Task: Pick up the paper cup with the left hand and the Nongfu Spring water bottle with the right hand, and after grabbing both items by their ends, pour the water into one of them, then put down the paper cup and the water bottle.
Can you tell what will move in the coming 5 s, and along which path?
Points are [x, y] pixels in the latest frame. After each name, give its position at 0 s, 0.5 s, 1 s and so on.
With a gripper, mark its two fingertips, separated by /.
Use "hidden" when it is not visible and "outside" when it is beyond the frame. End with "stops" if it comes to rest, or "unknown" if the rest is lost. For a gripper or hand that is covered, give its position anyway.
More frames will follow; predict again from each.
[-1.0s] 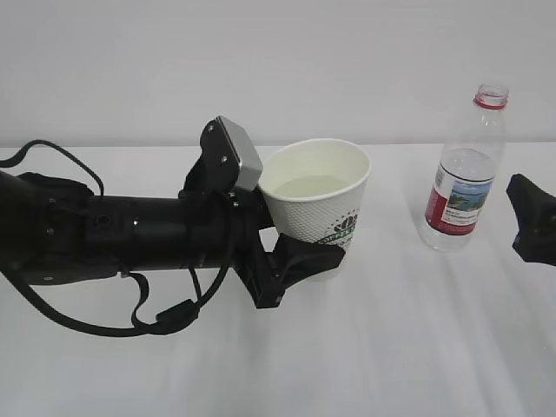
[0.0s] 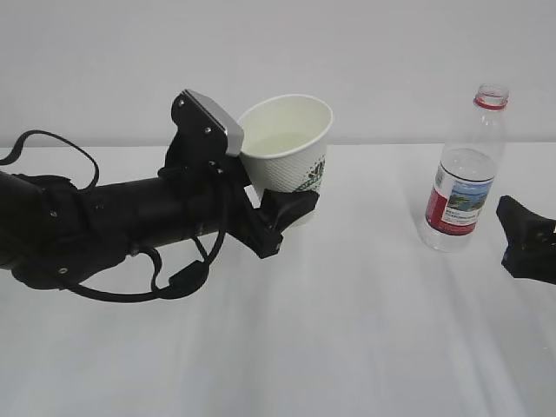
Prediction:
white paper cup: [286, 157] [229, 134] [170, 113] [104, 100] [58, 102] [56, 124] [69, 152] [78, 169] [80, 173] stops
robot's left gripper: [280, 169]/[309, 195] [234, 147]/[265, 165] [171, 130]/[202, 142] [104, 119]/[138, 126] [44, 115]/[79, 116] [57, 147]/[91, 148] [71, 171]/[103, 171] [78, 188]/[109, 188] [75, 183]/[118, 190] [63, 184]/[109, 191] [44, 193]/[92, 197]
robot's right gripper: [501, 213]/outside [501, 214]/outside [501, 214]/outside [501, 214]/outside [500, 214]/outside [500, 214]/outside [500, 214]/outside [500, 214]/outside [493, 215]/[549, 207] stops

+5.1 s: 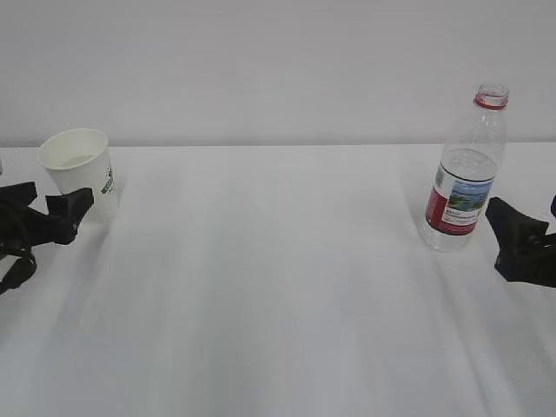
robot's left gripper: [38, 191]/[87, 195] [4, 181]/[57, 184] outside/[12, 139] outside outside outside stops
robot's right gripper: [490, 215]/[545, 207] [494, 205]/[550, 199] [496, 166]/[554, 158] [512, 166]/outside [547, 178]/outside outside outside outside stops

